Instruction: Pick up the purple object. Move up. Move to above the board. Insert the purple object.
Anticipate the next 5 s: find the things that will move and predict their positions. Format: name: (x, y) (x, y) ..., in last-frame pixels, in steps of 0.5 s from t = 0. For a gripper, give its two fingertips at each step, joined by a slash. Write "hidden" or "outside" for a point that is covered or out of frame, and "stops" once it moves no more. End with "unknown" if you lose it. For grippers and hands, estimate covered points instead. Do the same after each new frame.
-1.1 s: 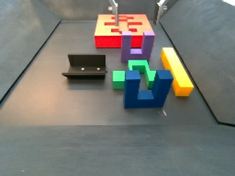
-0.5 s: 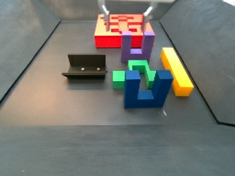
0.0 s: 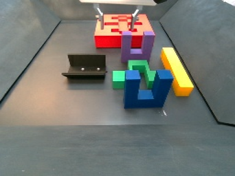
purple U-shaped block: (137, 47) (137, 47) (137, 47) (137, 47) (137, 46) (137, 46) (138, 46) (139, 34) hidden hidden hidden
gripper: (102, 27)/(130, 29) (110, 29)/(136, 29) (112, 37)/(137, 38) (113, 39)/(137, 39) (120, 39)/(131, 39) (121, 38)/(131, 38) (121, 39)/(132, 39) (121, 24)/(133, 24) outside outside outside

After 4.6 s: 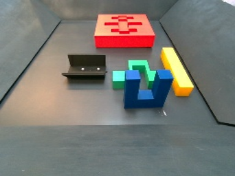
purple U-shaped block: hidden hidden hidden hidden (122, 1) (121, 4) (123, 6) (123, 6) (122, 7) (123, 7) (123, 9)
gripper: outside outside outside outside outside outside outside outside outside outside (111, 0)/(119, 1)

